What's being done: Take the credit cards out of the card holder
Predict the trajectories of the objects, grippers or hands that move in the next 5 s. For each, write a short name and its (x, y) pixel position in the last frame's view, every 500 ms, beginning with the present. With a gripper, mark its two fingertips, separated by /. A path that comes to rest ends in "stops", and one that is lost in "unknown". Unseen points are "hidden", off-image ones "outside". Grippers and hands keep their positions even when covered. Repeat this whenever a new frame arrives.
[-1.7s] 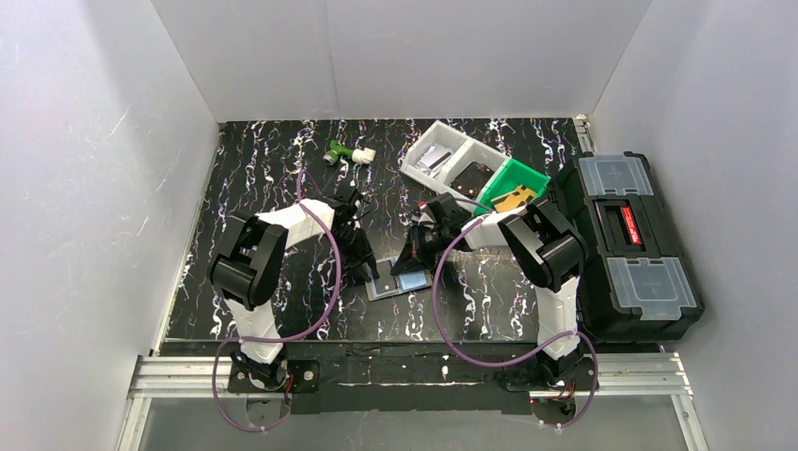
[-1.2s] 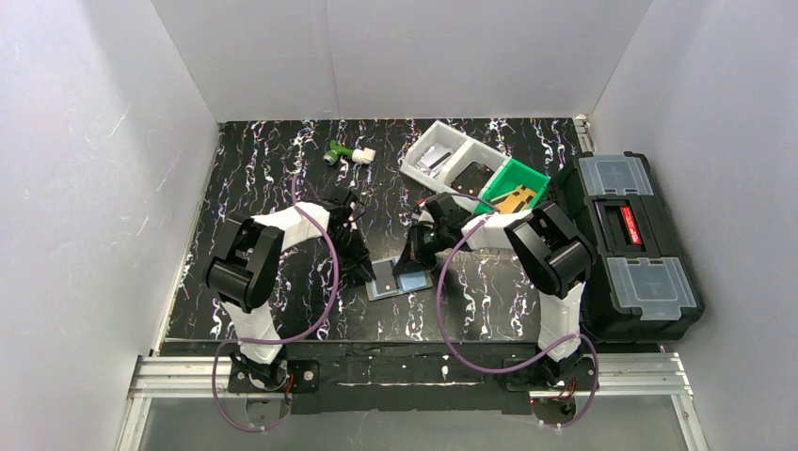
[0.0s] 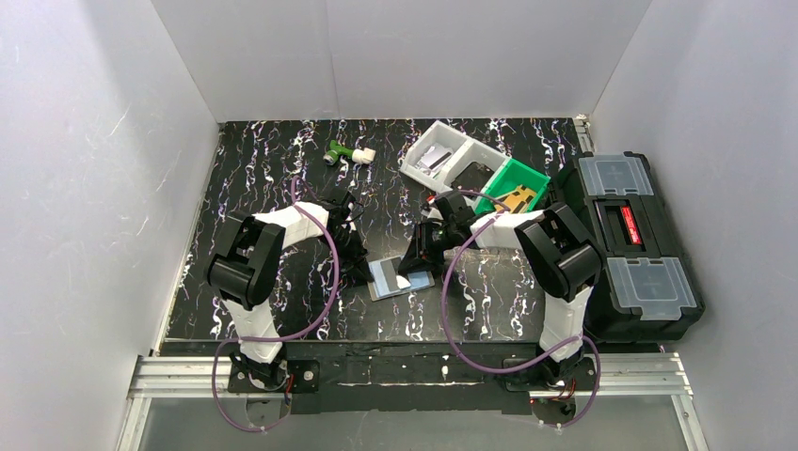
black credit card: (394, 274) (394, 274) (404, 271) (411, 264) (419, 254) (451, 204) (462, 190) (468, 184) stops
left gripper: (367, 283)/(374, 279) (367, 283)/(374, 279) (367, 283)/(374, 279) (362, 267)/(373, 264) (356, 251)/(372, 248) (351, 246)/(381, 234) (350, 245)/(383, 232) (350, 245)/(384, 232) (347, 246)/(381, 232) (335, 250)/(370, 231) (324, 253)/(359, 231)
right gripper: (397, 270)/(401, 277) (398, 270)/(403, 274) (409, 267)/(413, 269) (415, 259)/(419, 262) (422, 249)/(425, 252) (448, 205)/(452, 210) (459, 182)/(466, 189) (466, 164)/(476, 173) (460, 167)/(473, 176) (425, 215)/(443, 220) (390, 262)/(414, 263)

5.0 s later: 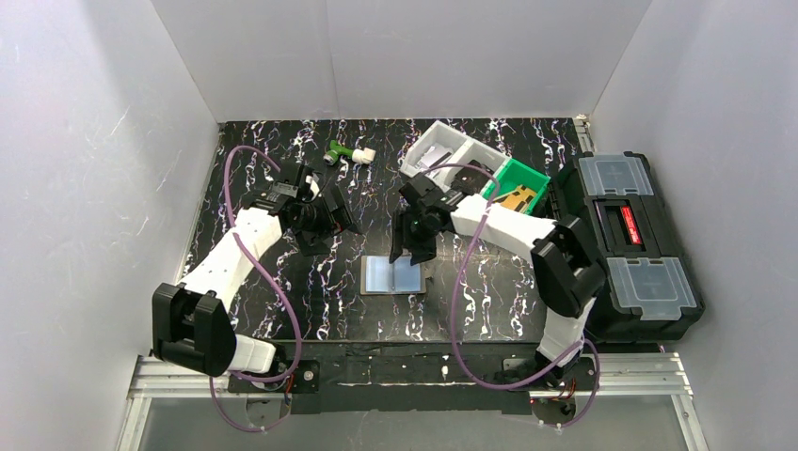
left gripper: (324, 253)/(359, 230) (322, 256)/(357, 233) (319, 260)/(355, 236) (319, 263)/(354, 241) (339, 267)/(361, 256) (359, 270)/(368, 270) (361, 275)/(369, 272) (363, 279)/(370, 273) (366, 283)/(374, 277) stops
right gripper: (390, 262)/(414, 263) (385, 267)/(408, 267) (380, 273)/(401, 271) (376, 278)/(395, 274) (382, 277)/(395, 275) (389, 275)/(394, 275) (382, 275)/(393, 275) (374, 275)/(393, 275) (380, 276)/(395, 273) (388, 276)/(395, 272) (390, 275)/(395, 273)

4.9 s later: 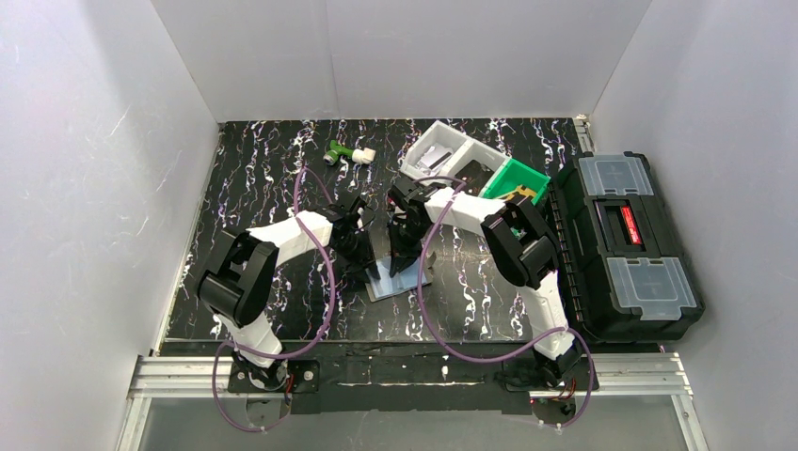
left gripper: (369, 283)/(379, 278) (368, 284)/(375, 279) (372, 277)/(381, 276) (376, 275)/(385, 274) (383, 267)/(395, 267) (392, 264)/(406, 264) (411, 268)/(425, 263) (415, 272)/(431, 264) (401, 265)/(416, 259) (379, 269)/(392, 265) (358, 274)/(368, 271)
right gripper: (390, 275)/(395, 273) (390, 275)/(395, 273) (390, 275)/(395, 273) (385, 263)/(402, 264) (403, 260)/(424, 262) (418, 264)/(438, 267) (435, 260)/(454, 268) (436, 261)/(455, 269) (424, 255)/(445, 258) (402, 262)/(426, 262) (380, 269)/(407, 265)

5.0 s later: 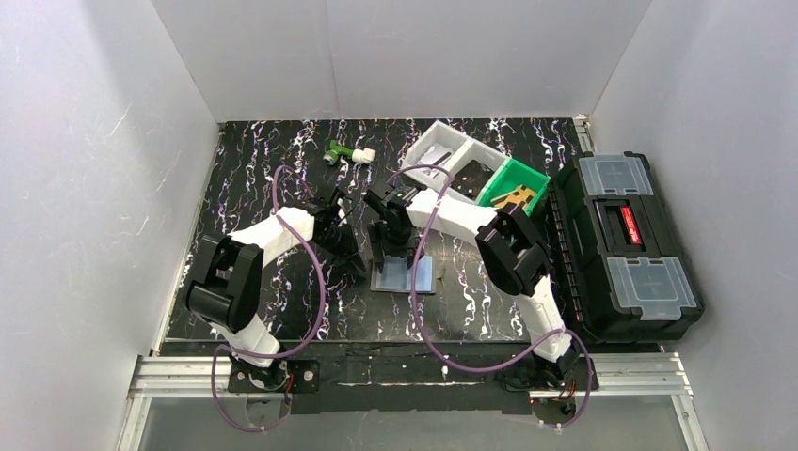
left gripper: (357, 274)/(367, 272) (355, 278)/(365, 274) (365, 273)/(373, 272) (372, 276)/(381, 274) (373, 272)/(381, 270) (377, 269)/(386, 267) (393, 262)/(406, 257) (399, 265)/(419, 257) (385, 263)/(403, 256) (367, 265)/(377, 262) (363, 270)/(370, 268)
right gripper: (379, 269)/(407, 265) (386, 273)/(402, 269) (392, 277)/(398, 276) (391, 279)/(397, 278) (386, 272)/(403, 269) (393, 251)/(417, 250) (413, 253)/(434, 255) (426, 255)/(449, 258) (417, 254)/(439, 257) (397, 254)/(418, 258) (384, 262)/(401, 266)

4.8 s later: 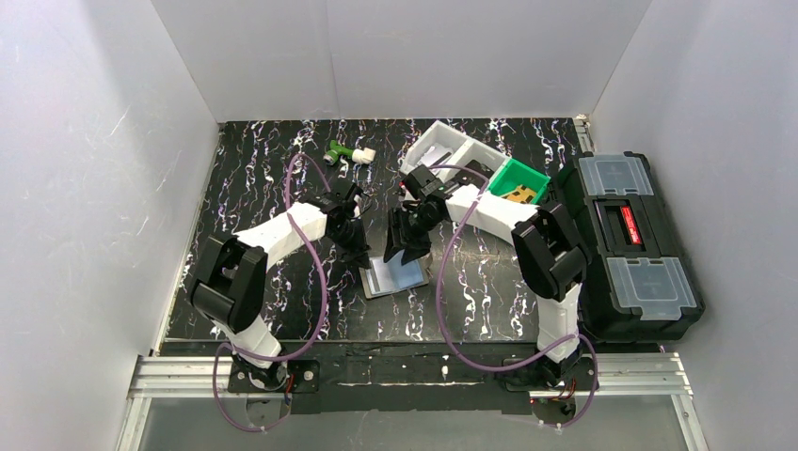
white card with black stripe: (380, 277) (381, 277) (382, 276) (383, 276) (384, 275) (390, 274) (389, 274) (388, 274) (388, 274) (396, 271) (406, 267)
right gripper: (384, 260)/(403, 264) (383, 266)/(398, 269) (384, 270)/(395, 272) (386, 272)/(395, 274) (389, 274)/(394, 275) (394, 273)/(399, 274) (393, 271)/(399, 274) (393, 270)/(399, 274) (393, 271)/(397, 273) (401, 267)/(405, 270) (410, 263)/(413, 265)

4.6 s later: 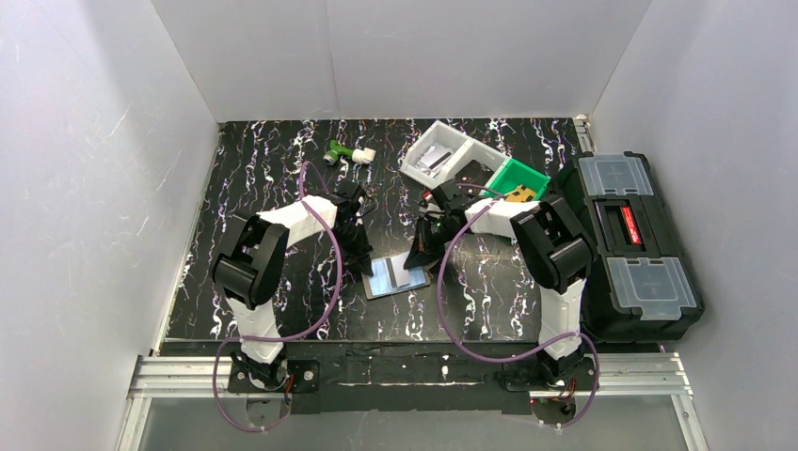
white card with black stripe: (398, 270) (407, 267) (416, 263) (416, 251) (414, 236) (411, 228) (408, 222) (407, 216) (409, 209) (426, 172) (433, 160)
left gripper: (365, 277)/(373, 275) (365, 277)/(373, 275) (365, 277)/(373, 275) (369, 260)/(382, 254) (374, 241)/(392, 229) (383, 228)/(398, 216) (392, 217)/(402, 207) (396, 218)/(406, 202) (396, 224)/(409, 199) (371, 237)/(393, 215) (358, 244)/(386, 226)
right gripper: (403, 267)/(407, 269) (411, 262)/(415, 264) (419, 257)/(423, 259) (420, 244)/(423, 246) (420, 229)/(423, 232) (417, 218)/(421, 226) (412, 208)/(418, 222) (410, 209)/(416, 220) (409, 213)/(413, 219) (421, 179)/(425, 183) (427, 153)/(431, 157)

